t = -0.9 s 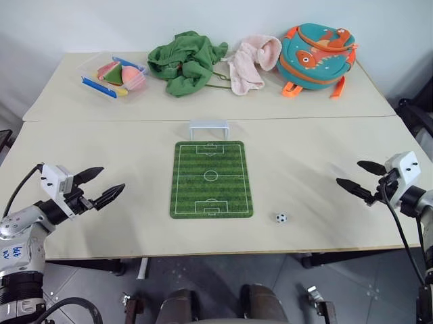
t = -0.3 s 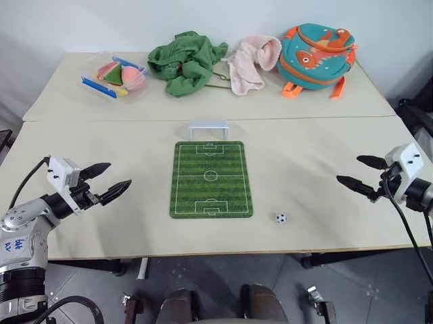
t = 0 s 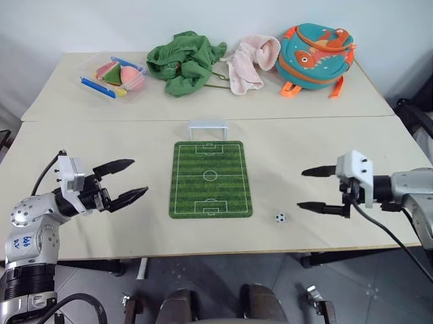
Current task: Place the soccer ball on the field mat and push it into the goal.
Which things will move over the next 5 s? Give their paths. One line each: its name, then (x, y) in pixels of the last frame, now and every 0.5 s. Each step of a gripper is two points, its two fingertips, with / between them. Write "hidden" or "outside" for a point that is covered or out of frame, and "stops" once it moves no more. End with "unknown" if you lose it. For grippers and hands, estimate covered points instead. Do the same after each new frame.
small black-and-white soccer ball: (281, 218) (279, 217) (277, 211) (231, 188) (206, 202) (206, 201) (206, 201) (210, 179) (212, 152) (205, 134) (195, 128)
left gripper: (135, 161)/(149, 188) (143, 180)/(154, 211) (146, 187)/(156, 219) (140, 186)/(149, 218) (133, 201)/(142, 234) (133, 195)/(143, 227) (133, 188)/(145, 220) (130, 180)/(143, 211) (126, 170)/(140, 199) (112, 158)/(131, 181) (97, 154)/(120, 167)
right gripper: (301, 173)/(296, 204) (280, 192)/(282, 219) (270, 206)/(273, 217) (226, 182)/(227, 195) (201, 198)/(204, 209) (198, 192)/(202, 206) (195, 187)/(200, 204) (201, 163)/(203, 173) (206, 135)/(207, 140) (245, 135)/(242, 145) (294, 148)/(287, 170)

